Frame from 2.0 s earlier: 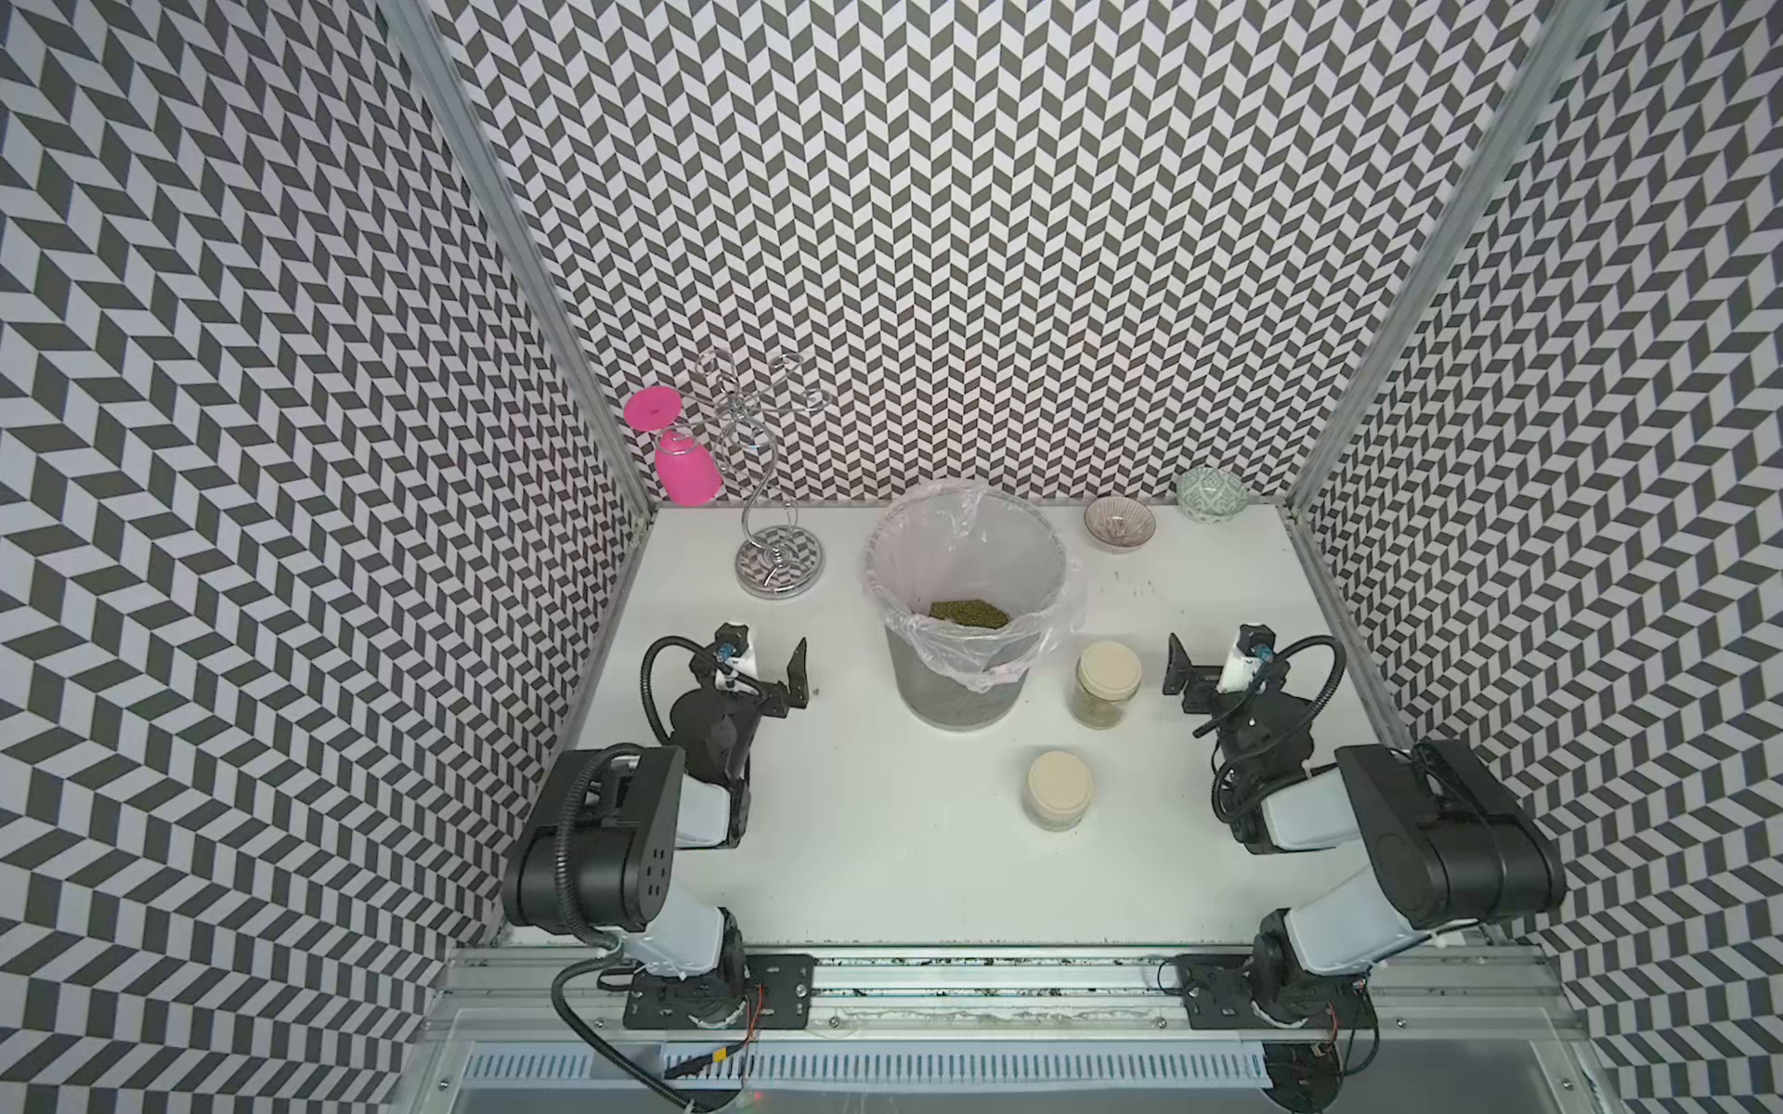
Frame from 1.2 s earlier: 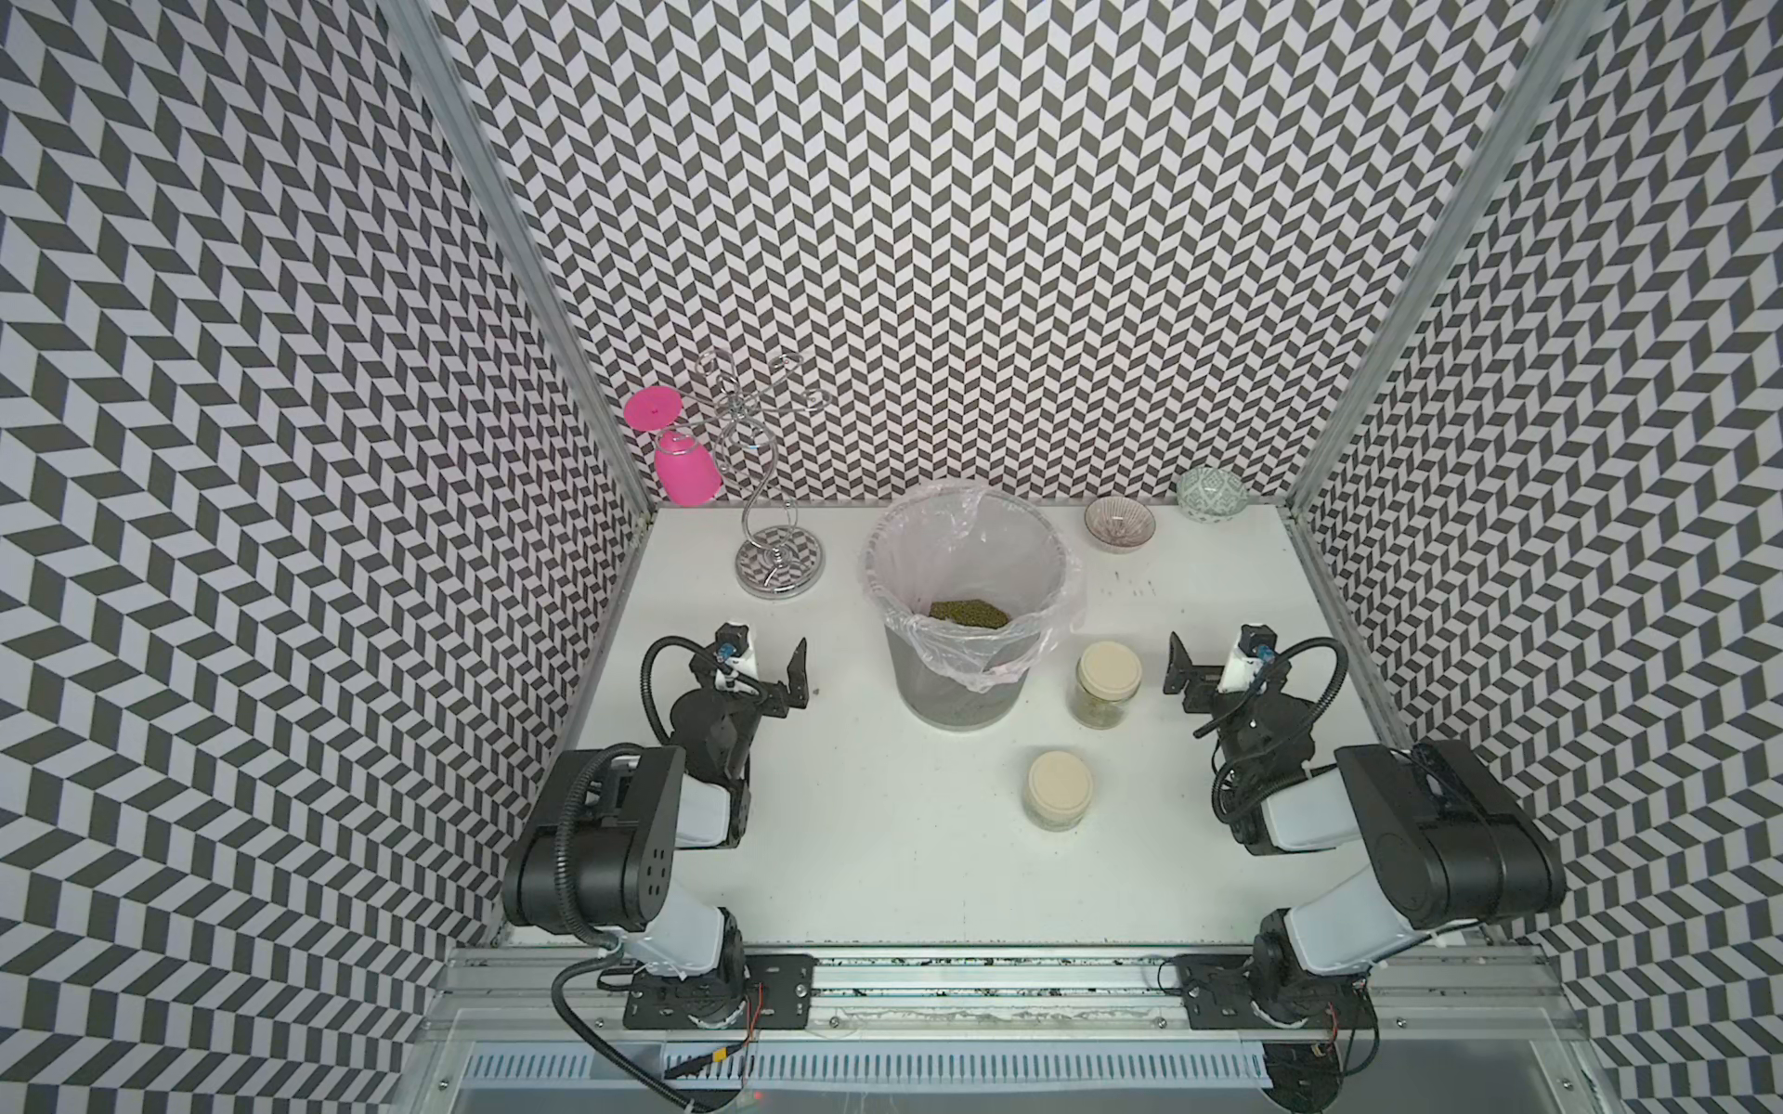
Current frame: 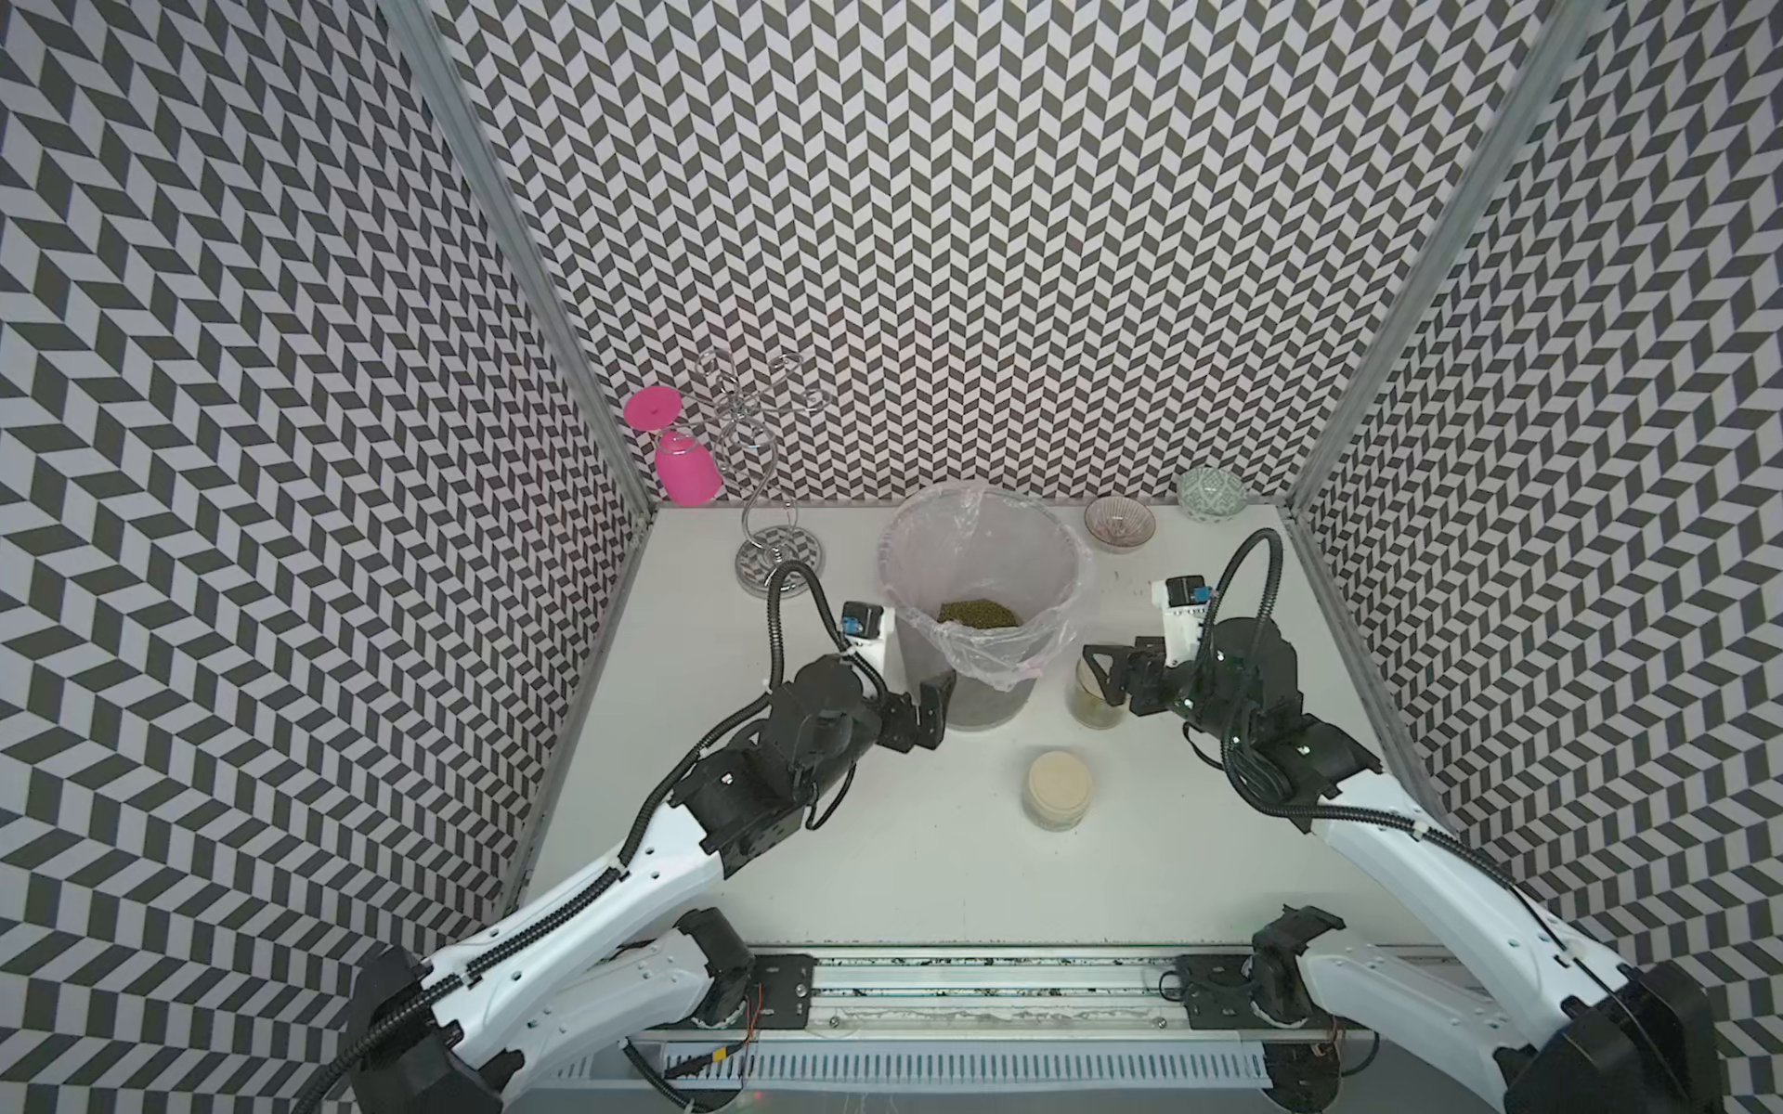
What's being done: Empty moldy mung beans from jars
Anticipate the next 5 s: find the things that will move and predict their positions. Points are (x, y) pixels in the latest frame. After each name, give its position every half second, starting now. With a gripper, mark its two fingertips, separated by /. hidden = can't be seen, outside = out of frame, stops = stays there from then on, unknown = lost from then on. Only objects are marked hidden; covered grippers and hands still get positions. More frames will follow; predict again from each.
robot's left gripper: (877, 653)/(950, 672) (925, 717)/(997, 752) (970, 756)/(1041, 803) (1028, 763)/(1095, 813) (1038, 755)/(1103, 802) (1036, 763)/(1099, 810) (1025, 768)/(1086, 820) (1024, 776)/(1073, 820) (977, 796)/(1028, 836) (925, 804)/(991, 836) (918, 799)/(986, 833)
robot's right gripper: (1085, 649)/(1133, 643) (1039, 687)/(1070, 681) (1039, 660)/(1081, 656) (1119, 687)/(1168, 695) (1113, 697)/(1160, 705) (1107, 699)/(1154, 704) (1099, 708)/(1144, 710) (1091, 723)/(1134, 719) (1060, 776)/(1088, 761) (1012, 840)/(1042, 798) (1014, 858)/(1044, 808)

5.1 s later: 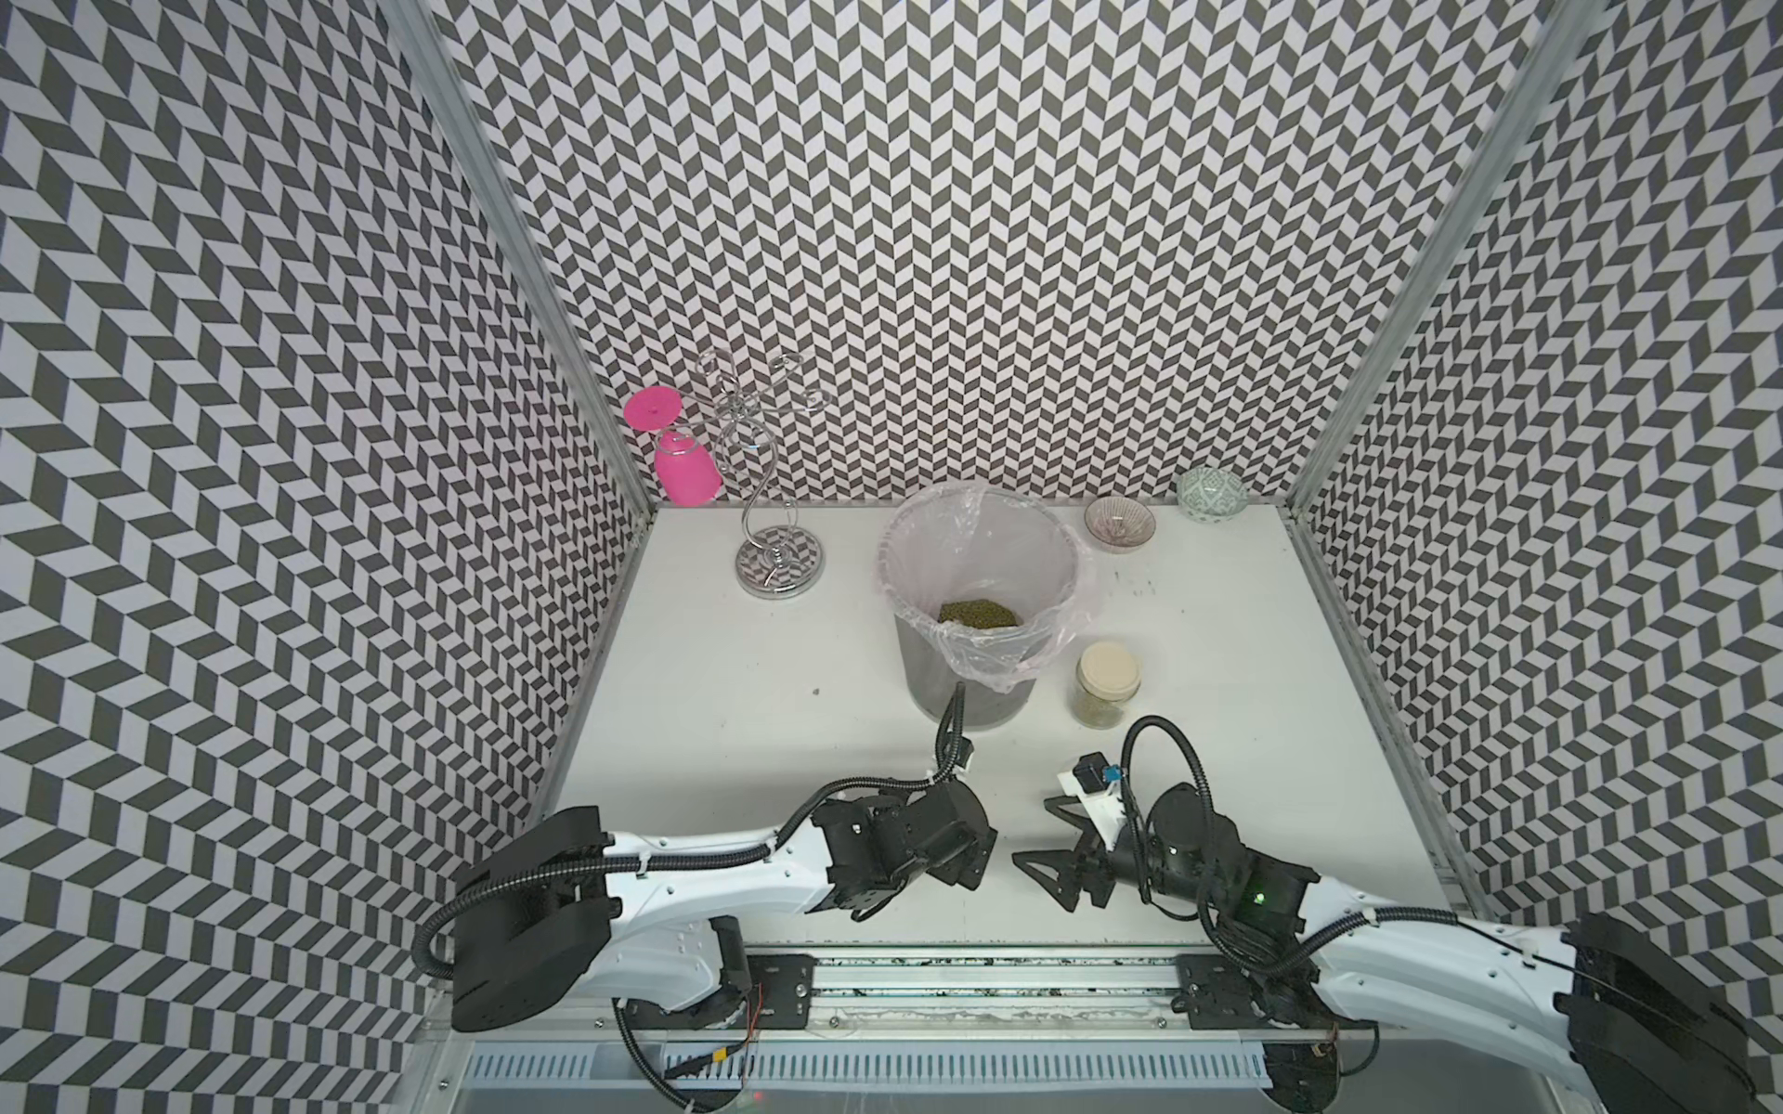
glass jar of mung beans: hidden hidden hidden (947, 802) (947, 802) (949, 803) (959, 813) (972, 830) (984, 816) (997, 822) (995, 830)
cream jar lid: hidden hidden hidden (938, 785) (937, 783) (937, 784) (943, 798) (953, 819) (972, 810) (989, 819) (984, 827)
robot's left gripper: (918, 800)/(986, 835) (926, 803)/(981, 835) (919, 783)/(975, 806) (919, 792)/(971, 812) (921, 789)/(971, 807) (931, 793)/(979, 811) (927, 785)/(983, 807) (918, 759)/(969, 794) (945, 775)/(969, 839) (968, 782)/(977, 865) (986, 789)/(992, 877)
robot's right gripper: (1013, 860)/(1043, 809) (1007, 883)/(1034, 822) (986, 896)/(1011, 819) (932, 863)/(959, 783) (934, 863)/(961, 784) (927, 857)/(952, 784) (925, 855)/(945, 792) (933, 865)/(949, 799) (975, 855)/(983, 785) (984, 879)/(985, 809) (985, 890)/(979, 816)

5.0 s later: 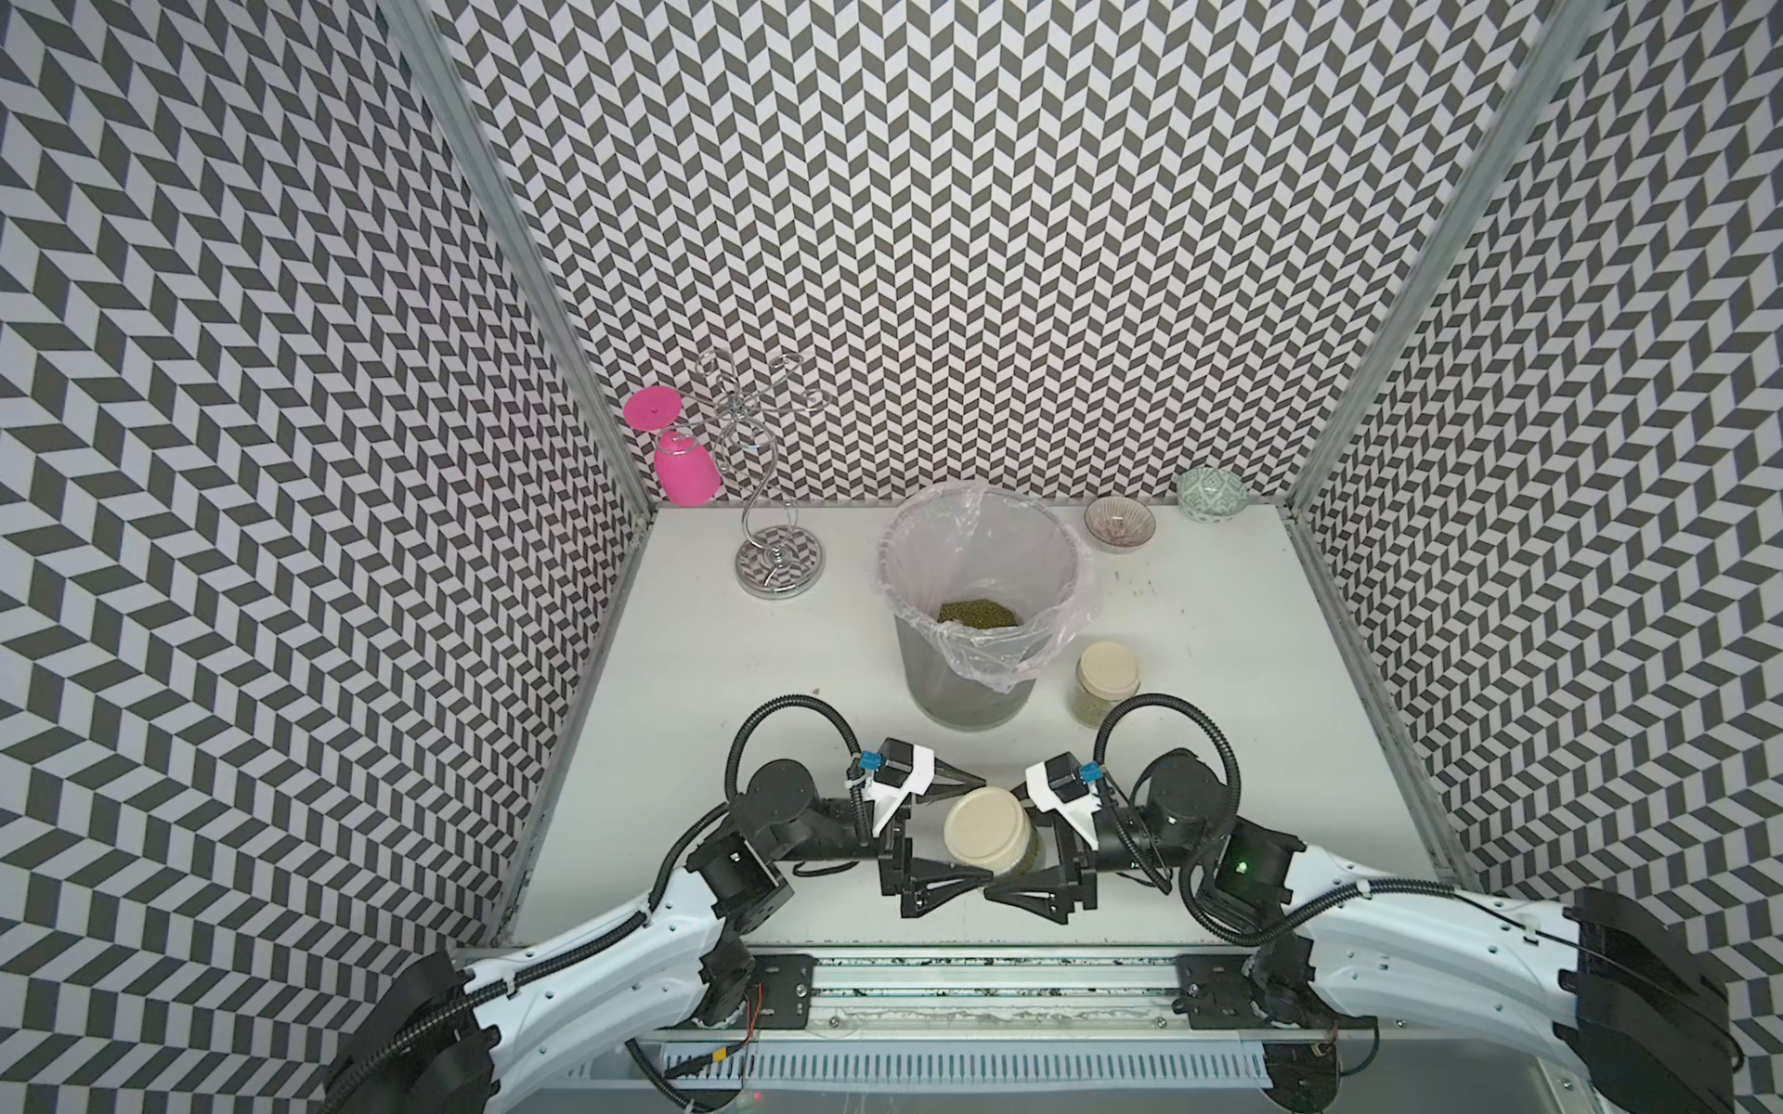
cream jar lid: (984, 827) (984, 827) (991, 825) (995, 813) (992, 801) (988, 794) (986, 790) (981, 794) (975, 817) (989, 805) (999, 799)
robot's left gripper: (986, 789)/(992, 877) (1003, 801)/(1004, 871) (1011, 797)/(1014, 864) (1006, 782)/(1019, 844) (995, 770)/(1018, 822) (980, 771)/(1017, 807) (976, 772)/(1024, 795) (970, 762)/(1025, 786) (925, 725)/(985, 750) (956, 728)/(987, 795) (992, 759)/(999, 850)
robot's right gripper: (985, 890)/(979, 816) (984, 893)/(976, 821) (984, 886)/(982, 815) (979, 872)/(983, 803) (973, 858)/(989, 792) (967, 852)/(996, 787) (965, 846)/(1002, 784) (963, 845)/(1002, 781) (962, 852)/(990, 782) (990, 837)/(1006, 767) (999, 859)/(1001, 782)

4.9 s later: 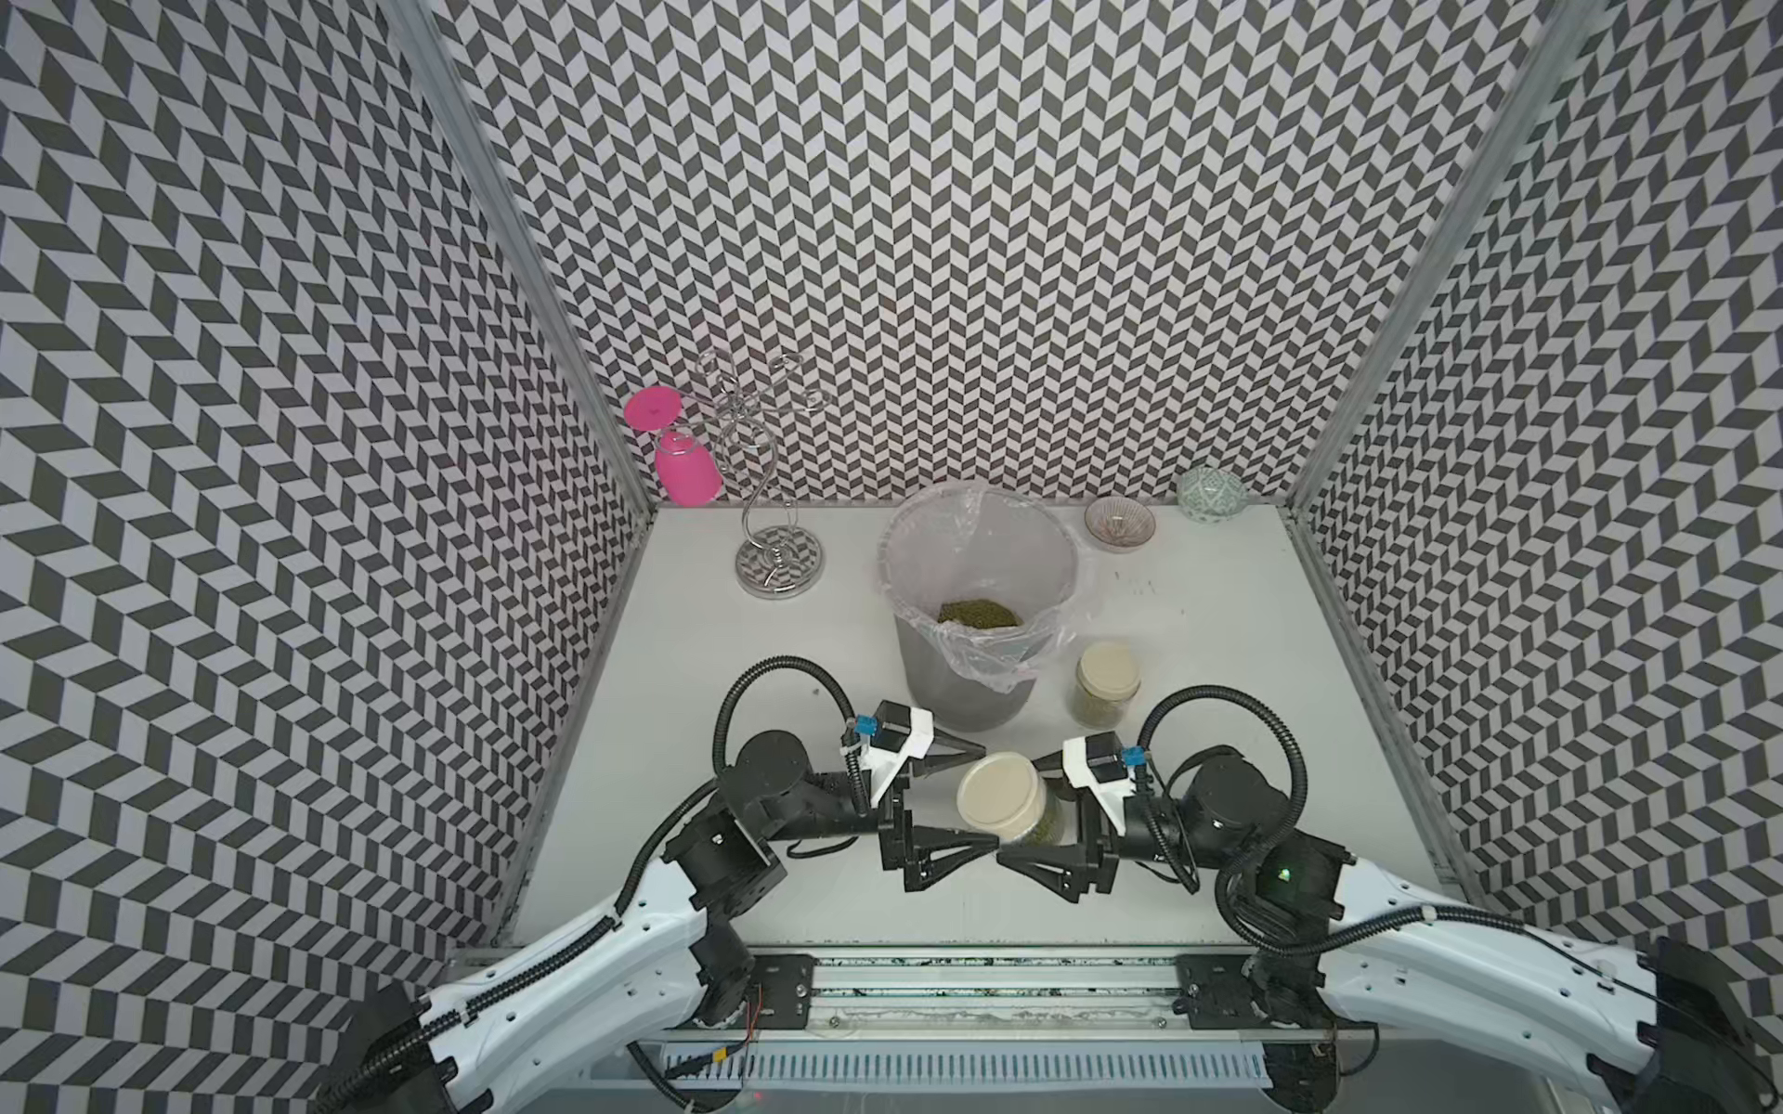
robot's left gripper: (986, 755)/(998, 842) (1017, 786)/(1011, 877) (1016, 788)/(1011, 872) (1015, 789)/(1009, 869) (1017, 778)/(1018, 852) (1009, 753)/(1027, 814) (994, 746)/(1026, 790) (984, 749)/(1026, 775) (978, 766)/(1023, 786) (937, 720)/(999, 736) (923, 680)/(974, 726)
robot's right gripper: (998, 854)/(1002, 778) (999, 875)/(995, 796) (999, 877)/(993, 798) (999, 880)/(992, 801) (998, 875)/(993, 796) (985, 850)/(997, 778) (977, 831)/(1008, 764) (974, 822)/(1016, 760) (970, 833)/(1014, 771) (953, 878)/(987, 800) (987, 834)/(1016, 758)

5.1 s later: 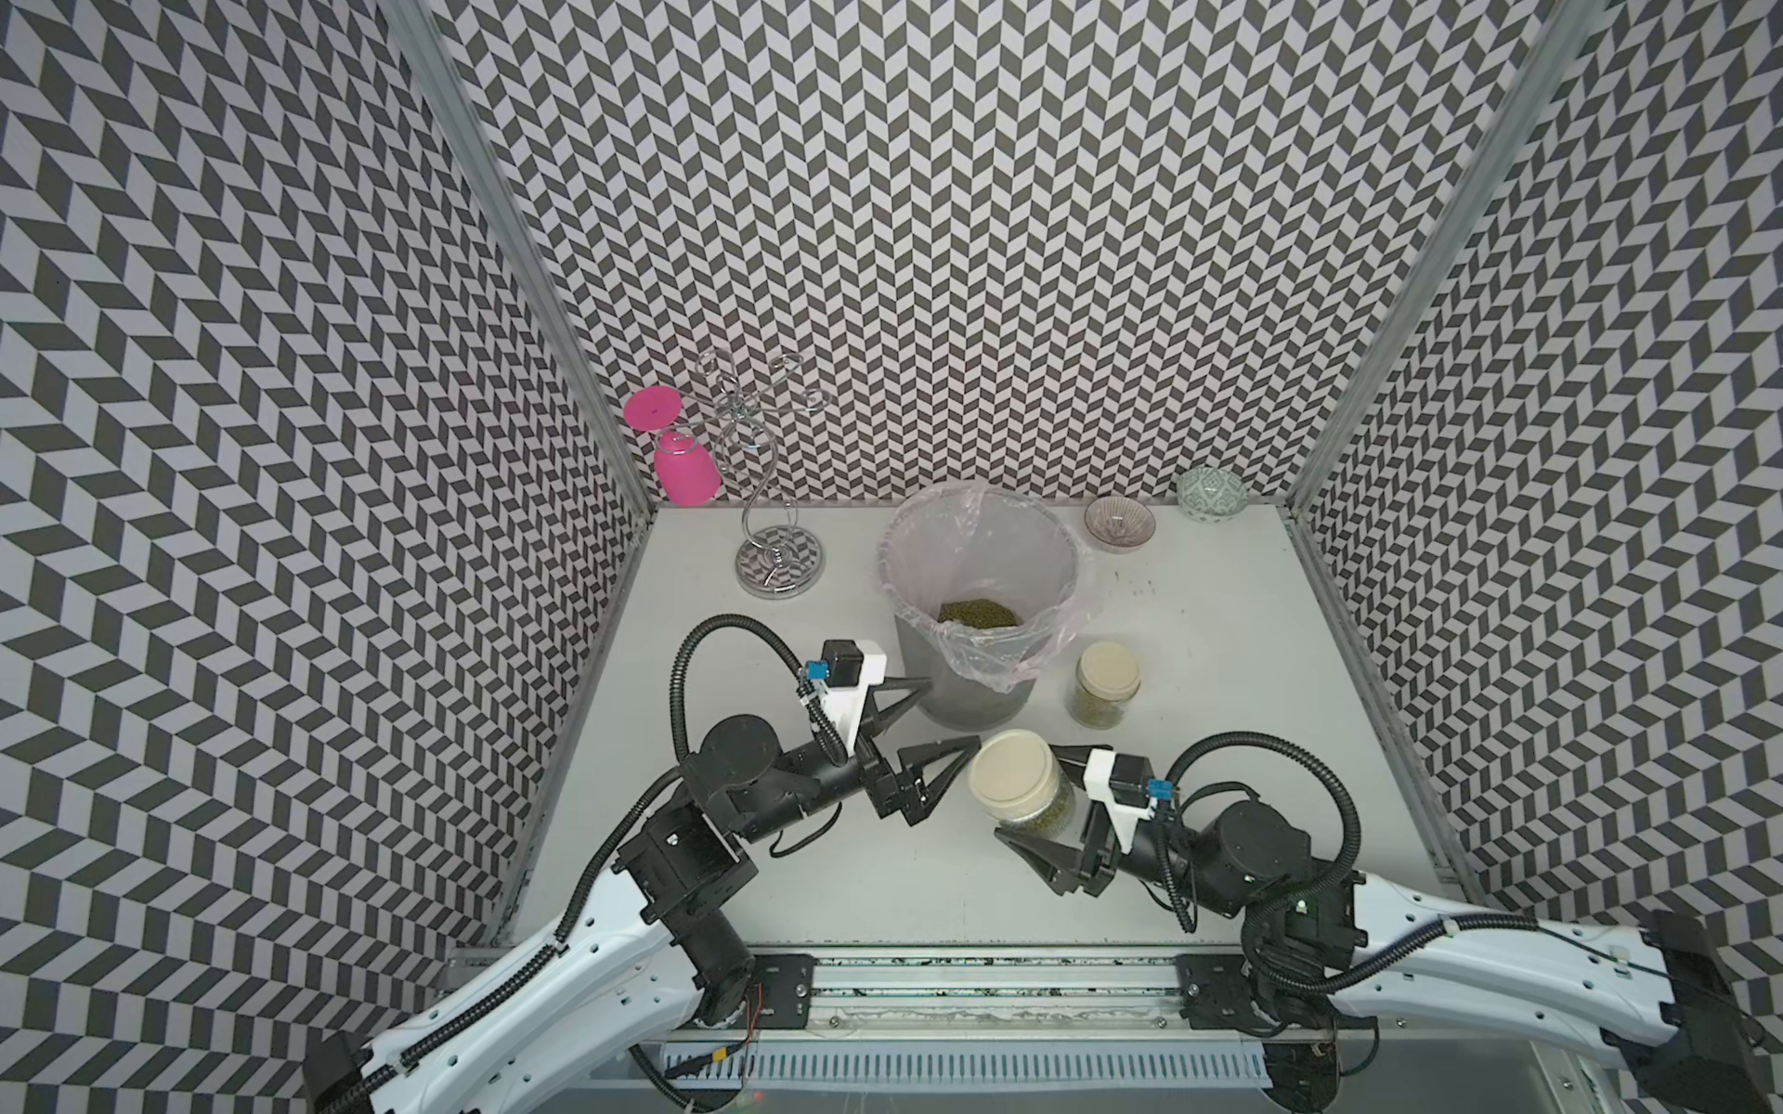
glass jar of mung beans: (1028, 788) (1039, 799) (1031, 807) (1032, 803) (1042, 792) (1042, 782) (1039, 775) (1029, 800) (1028, 828) stops
cream jar lid: (1011, 771) (1028, 791) (1017, 801) (1019, 795) (1031, 780) (1033, 762) (1026, 758) (1015, 791) (1017, 822) stops
robot's left gripper: (935, 685)/(980, 742) (999, 735)/(1005, 832) (1028, 754)/(1022, 854) (1035, 770)/(1030, 841) (1043, 746)/(1048, 820) (1026, 733)/(1047, 795) (990, 734)/(1025, 789) (1007, 750)/(1023, 843) (1041, 779)/(1029, 886) stops
robot's right gripper: (997, 829)/(1024, 753) (1021, 849)/(1030, 766) (1013, 862)/(1018, 779) (1013, 860)/(1017, 776) (1013, 840)/(1023, 759) (1007, 822)/(1026, 750) (1006, 810)/(1035, 742) (1003, 853)/(1015, 772) (1015, 889)/(1009, 797) stops

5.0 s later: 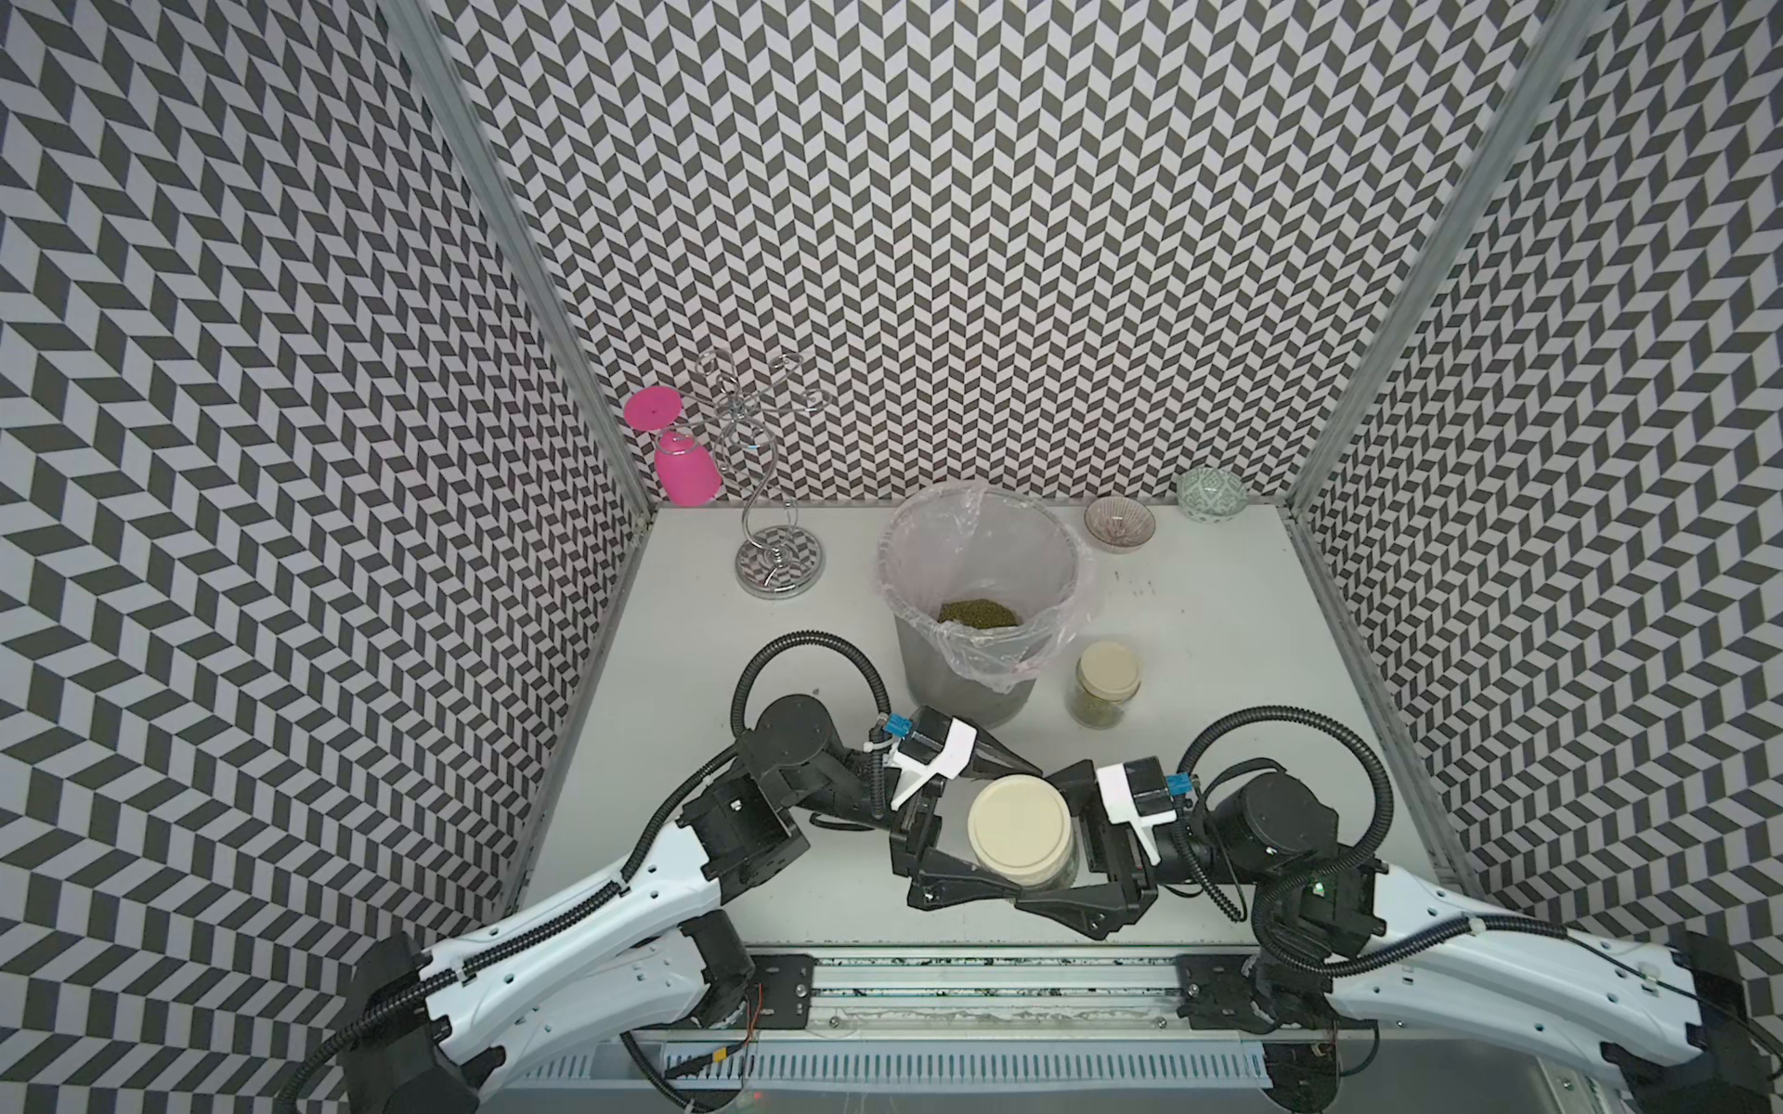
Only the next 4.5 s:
glass jar of mung beans: (1028, 833) (1025, 827) (1020, 824) (1018, 812) (1016, 800) (1014, 788) (1008, 797) (978, 819) (1011, 794) (1031, 788)
cream jar lid: (1017, 827) (1014, 822) (1006, 816) (1003, 799) (1000, 783) (997, 766) (989, 769) hidden hidden hidden
robot's left gripper: (1042, 782)/(1021, 891) (1033, 762)/(1023, 870) (1043, 767)/(1034, 868) (1040, 771)/(1034, 853) (1031, 754)/(1040, 826) (1011, 731)/(1045, 775) (980, 732)/(1029, 747) (917, 717)/(971, 714) (868, 771)/(919, 768) (856, 791)/(912, 784)
robot's right gripper: (1014, 898)/(1002, 802) (1010, 891)/(1001, 797) (1003, 890)/(996, 798) (994, 881)/(992, 793) (988, 861)/(996, 778) (978, 831)/(1004, 760) (965, 819)/(1004, 754) (949, 845)/(985, 773) (981, 823)/(1022, 754) (998, 816)/(1040, 749)

